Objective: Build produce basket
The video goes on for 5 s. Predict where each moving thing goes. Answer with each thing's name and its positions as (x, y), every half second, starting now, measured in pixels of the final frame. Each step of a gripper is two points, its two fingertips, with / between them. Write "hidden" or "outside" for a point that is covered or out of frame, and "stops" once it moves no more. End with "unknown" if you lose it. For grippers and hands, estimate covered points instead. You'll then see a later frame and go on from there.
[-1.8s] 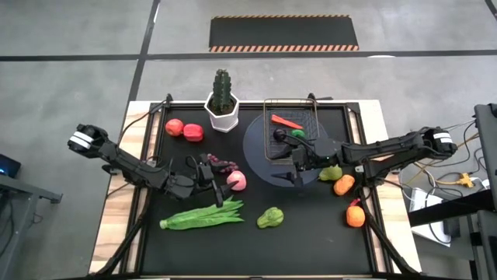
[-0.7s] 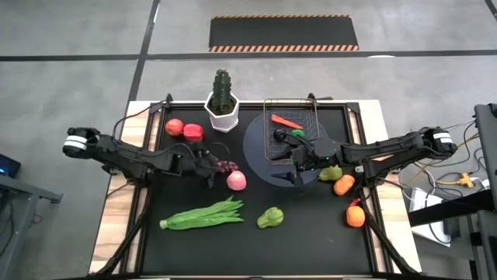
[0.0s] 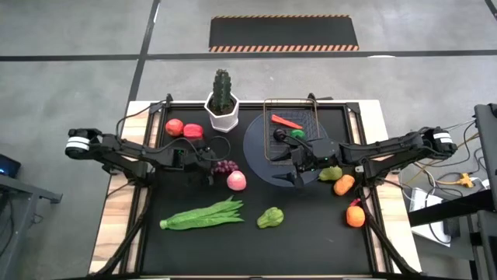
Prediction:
purple grape bunch: (222, 163) (223, 162) (226, 157) (243, 156) (264, 154) (279, 131) (289, 122) (283, 123) stops
left gripper: (214, 159)/(215, 165) (215, 158)/(216, 163) (221, 152)/(222, 158) (238, 149)/(239, 155) (262, 147)/(262, 153) (281, 127)/(280, 133) (291, 120)/(290, 125) (284, 121)/(283, 126) (284, 121)/(282, 127) (285, 118)/(282, 130) (278, 125)/(276, 143)
right gripper: (271, 159)/(272, 176) (273, 165)/(276, 183) (280, 173)/(294, 191) (293, 173)/(309, 193) (306, 160)/(312, 180) (317, 155)/(320, 174) stops

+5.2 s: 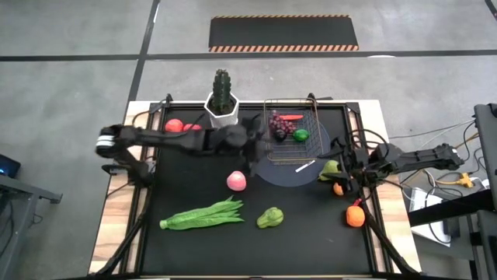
green pear: (331, 171) (331, 171) (331, 171) (331, 171) (331, 171) (331, 171) (332, 170) (339, 176) hidden (238, 212) (238, 211)
green chayote: (270, 218) (270, 218) (270, 218) (270, 218) (270, 218) (270, 218) (270, 218) (270, 218) (268, 224) (257, 249) (257, 250)
left gripper: (273, 131)/(272, 151) (259, 161)/(255, 179) (250, 171)/(246, 187) (244, 168)/(242, 182) (238, 166)/(238, 177) (238, 166)/(239, 177) (239, 166)/(239, 177) (239, 166)/(239, 177) (239, 167)/(239, 177) (238, 173)/(237, 184) (233, 197)/(227, 211)
right gripper: (318, 156)/(322, 175) (303, 162)/(304, 183) (298, 170)/(299, 190) (300, 177)/(302, 196) (301, 185)/(305, 202) (300, 186)/(307, 203) (299, 187)/(309, 205) (298, 189)/(308, 206) (286, 188)/(293, 203) (281, 180)/(286, 187) (271, 189)/(273, 201)

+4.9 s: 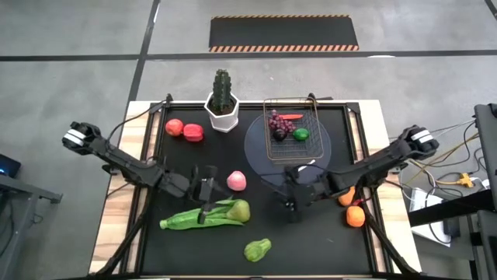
green pear: (238, 211) (238, 211) (239, 211) (240, 211) (245, 211) (248, 212) (253, 209) (255, 208) (257, 208) (259, 210) (262, 212)
long green leafy vegetable: (203, 216) (203, 216) (203, 216) (203, 216) (203, 216) (204, 216) (209, 215) (211, 214) stops
left gripper: (234, 195)/(228, 209) (232, 202)/(227, 217) (235, 202)/(230, 219) (236, 203)/(232, 219) (240, 203)/(237, 219) (243, 203)/(240, 219) (246, 201)/(243, 215) (247, 201)/(244, 213) (246, 199)/(243, 212) (245, 195)/(242, 209) (244, 191)/(240, 206)
right gripper: (273, 189)/(274, 200) (267, 187)/(269, 205) (269, 186)/(270, 205) (269, 186)/(271, 205) (269, 186)/(271, 205) (268, 187)/(269, 205) (260, 193)/(261, 212) (254, 196)/(257, 214) (252, 198)/(257, 216) (255, 200)/(260, 216) (258, 202)/(263, 216)

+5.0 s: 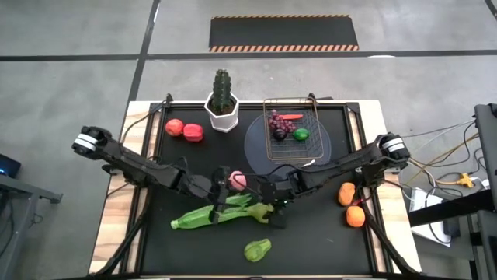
green pear: (262, 212) (266, 196) (268, 184) (266, 185) (266, 183) (267, 182) (271, 172) (283, 150) (292, 142) (287, 145) (286, 146)
left gripper: (244, 191)/(240, 206) (240, 179)/(238, 194) (239, 170)/(239, 186) (250, 170)/(249, 191) (261, 170)/(260, 189) (266, 172)/(266, 184) (271, 163)/(273, 173) (285, 140)/(288, 149) (294, 131)/(298, 140) (290, 135)/(294, 143) (283, 144)/(285, 156)
right gripper: (258, 202)/(263, 216) (267, 187)/(268, 203) (274, 175)/(271, 193) (274, 176)/(269, 194) (273, 175)/(268, 194) (276, 172)/(269, 194) (289, 163)/(281, 189) (305, 156)/(302, 179) (308, 159)/(308, 184) stops

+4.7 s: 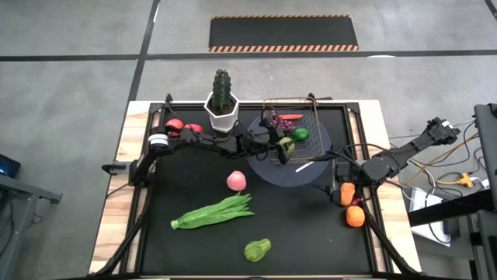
left gripper: (288, 136)/(293, 145) (279, 150)/(280, 163) (270, 164)/(267, 181) (240, 160)/(238, 179) (208, 146)/(212, 162) (192, 129)/(200, 141) (191, 125)/(198, 137) (191, 124)/(193, 139) (190, 124)/(190, 140) (189, 124)/(188, 140) (193, 122)/(189, 138)
right gripper: (309, 159)/(310, 184) (307, 161)/(308, 186) (306, 162)/(306, 187) (293, 162)/(293, 187) (272, 158)/(272, 181) (259, 152)/(260, 172) (269, 153)/(270, 171) (273, 156)/(274, 174) (274, 158)/(275, 176) stops

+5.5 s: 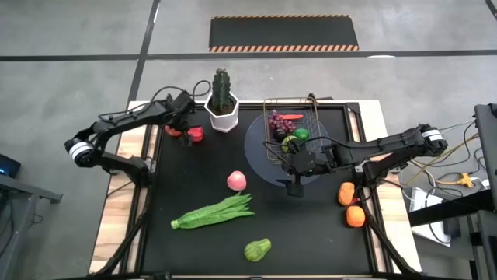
red bell pepper: (193, 132) (194, 133) (193, 133) (193, 130) (209, 144) (225, 159) (238, 167) (251, 176) (252, 174) (252, 174) (256, 173)
left gripper: (193, 124)/(191, 139) (194, 126)/(193, 139) (193, 126)/(192, 139) (194, 122)/(191, 136) (205, 135)/(203, 151) (219, 149)/(215, 168) (234, 157)/(229, 176) (248, 165)/(244, 184) (248, 163)/(245, 183) (249, 163)/(246, 183) (247, 157)/(245, 180)
right gripper: (275, 161)/(276, 180) (275, 161)/(276, 180) (275, 161)/(276, 180) (274, 161)/(275, 180) (268, 163)/(272, 179) (263, 163)/(265, 183) (258, 164)/(258, 183) (253, 164)/(252, 183) (254, 166)/(252, 180) (255, 169)/(253, 179) (259, 167)/(257, 178)

